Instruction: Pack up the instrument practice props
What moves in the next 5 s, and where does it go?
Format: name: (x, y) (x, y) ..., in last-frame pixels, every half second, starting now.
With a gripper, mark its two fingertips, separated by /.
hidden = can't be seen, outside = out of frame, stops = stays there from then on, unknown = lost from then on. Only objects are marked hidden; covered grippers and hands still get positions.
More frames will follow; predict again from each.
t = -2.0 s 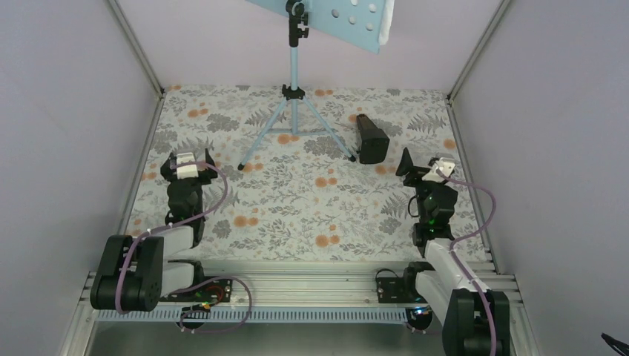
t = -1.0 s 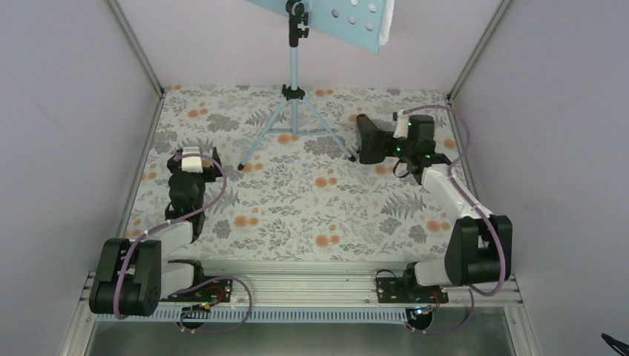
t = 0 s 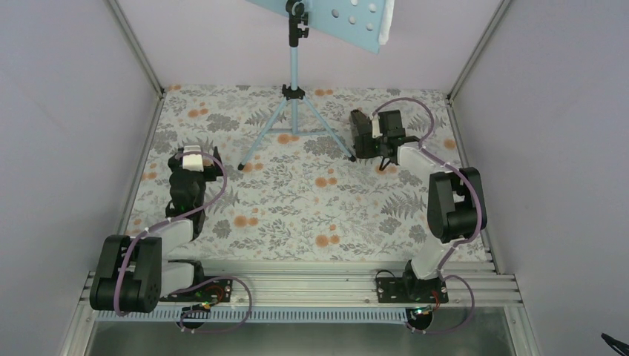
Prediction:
black pyramid metronome: (365, 136) (361, 135) (360, 135) (361, 135) (361, 135) (364, 142) (375, 163) (381, 179) (385, 192) stops
robot's right gripper: (356, 145)/(383, 143) (355, 137)/(382, 134) (359, 138)/(381, 135) (372, 149)/(398, 151) (365, 112)/(394, 113) (358, 121)/(385, 117) (367, 149)/(396, 145) (367, 147)/(397, 145) (384, 156)/(412, 164) (386, 157)/(412, 170) (377, 169)/(403, 181)

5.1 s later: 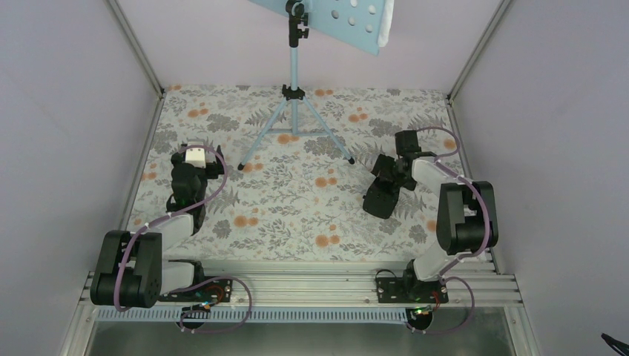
black pyramid metronome: (382, 193) (378, 193) (369, 188) (360, 183) (341, 197) (329, 205) (329, 205) (329, 205) (316, 211) (291, 222) (290, 222)
clear plastic metronome cover: hidden hidden hidden (361, 183) (343, 193) (344, 189) (364, 172) (356, 181) (336, 195) (313, 207) (311, 205)
robot's left gripper: (187, 146)/(219, 146) (188, 146)/(220, 146) (190, 146)/(222, 146) (191, 146)/(223, 146) (192, 146)/(223, 147) (202, 139)/(234, 142) (218, 124)/(244, 125) (189, 111)/(223, 111) (168, 121)/(208, 122) stops
robot's right gripper: (376, 170)/(402, 181) (372, 172)/(397, 182) (372, 166)/(389, 172) (361, 161)/(379, 162) (337, 180)/(354, 175) (321, 169)/(353, 164) (380, 158)/(406, 166) (360, 182)/(372, 185) (332, 206)/(340, 205) (306, 220)/(318, 214) (301, 215)/(315, 191)

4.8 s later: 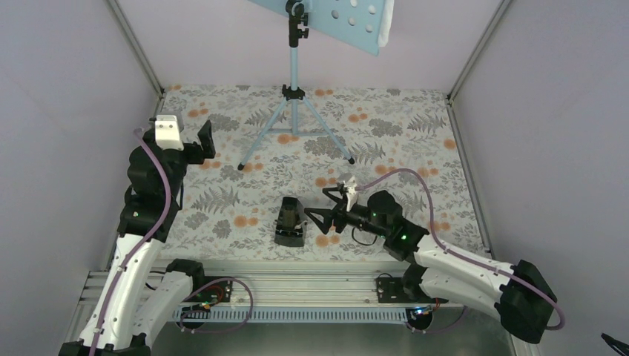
robot's left gripper: (169, 121)/(208, 122) (171, 122)/(209, 122) (171, 122)/(210, 122) (172, 122)/(210, 123) (173, 121)/(211, 123) (173, 122)/(211, 123) (173, 122)/(211, 123) (173, 122)/(211, 123) (175, 121)/(213, 123) (238, 128)/(261, 141) (288, 163)/(299, 176)
robot's right gripper: (305, 211)/(322, 192) (292, 218)/(302, 189) (286, 219)/(295, 187) (285, 217)/(296, 187) (286, 216)/(298, 187) (290, 221)/(302, 192) (291, 225)/(303, 194) (287, 219)/(303, 190) (288, 214)/(306, 189) stops

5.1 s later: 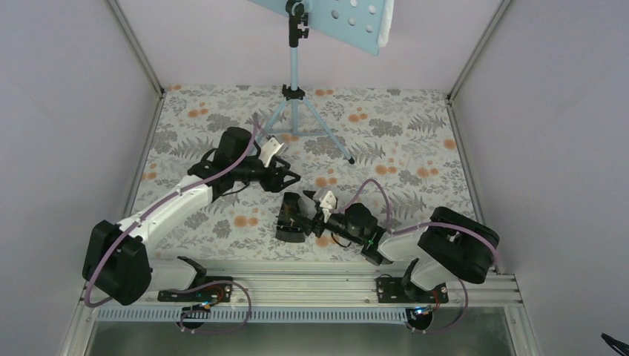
clear plastic metronome cover: (307, 207) (306, 207) (306, 206) (306, 205) (304, 203) (301, 202) (297, 200) stops
robot's left gripper: (290, 167)/(300, 178) (298, 177)/(303, 184) (300, 179)/(304, 185) (303, 181)/(306, 185) (305, 182)/(307, 186) (305, 181)/(307, 185) (306, 179)/(307, 183) (306, 179)/(308, 182) (306, 176)/(308, 181) (293, 163)/(308, 180) (285, 158)/(303, 174)
robot's right gripper: (289, 212)/(303, 192) (288, 211)/(300, 193) (290, 208)/(301, 193) (291, 206)/(300, 192) (288, 205)/(298, 190) (284, 203)/(295, 188) (281, 200)/(292, 186) (278, 198)/(289, 183) (277, 196)/(292, 175) (283, 200)/(299, 176) (292, 198)/(311, 177)

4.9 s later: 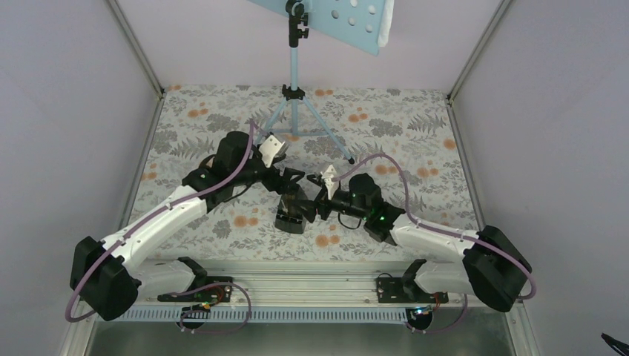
black pyramid metronome: (292, 209) (292, 209) (298, 213) (302, 216) (303, 215) stops
clear plastic metronome cover: (298, 198) (295, 200) (304, 204) (308, 207) (309, 207) stops
robot's left gripper: (286, 156)/(304, 174) (286, 179)/(308, 190) (297, 184)/(311, 195) (306, 186)/(320, 210) (272, 135)/(296, 155) (271, 138)/(296, 158) (272, 139)/(296, 158) (272, 139)/(297, 159) (274, 140)/(298, 160) (293, 155)/(308, 176) (307, 176)/(314, 190)
robot's right gripper: (290, 201)/(307, 178) (306, 209)/(325, 191) (310, 210)/(330, 194) (315, 221)/(332, 198) (298, 213)/(316, 187) (293, 209)/(312, 184) (295, 205)/(313, 182) (297, 205)/(315, 184) (299, 204)/(315, 187) stops

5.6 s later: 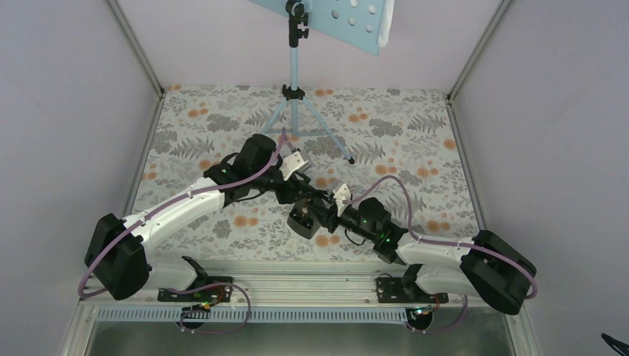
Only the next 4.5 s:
black pyramid metronome: (307, 212) (307, 212) (307, 212) (308, 211) (307, 211) (307, 211) (297, 204) (291, 201) (295, 199) (301, 197)
clear plastic metronome cover: (313, 204) (313, 204) (313, 203) (313, 202) (314, 202) (314, 203) (311, 192) (355, 169) (400, 159) (415, 159)
robot's left gripper: (310, 182)/(315, 192) (310, 182)/(315, 192) (312, 182)/(317, 192) (312, 182)/(317, 192) (284, 159)/(303, 179) (270, 196)/(289, 206) (274, 198)/(291, 208) (271, 211)/(290, 218) (287, 214)/(305, 224) (290, 208)/(306, 220)
robot's right gripper: (307, 203)/(316, 192) (306, 203)/(316, 191) (305, 200)/(316, 187) (302, 201)/(321, 181) (317, 191)/(338, 176) (334, 215)/(341, 214) (307, 196)/(314, 195) (354, 159)/(376, 162) (413, 165)/(436, 181) (414, 166)/(431, 176)

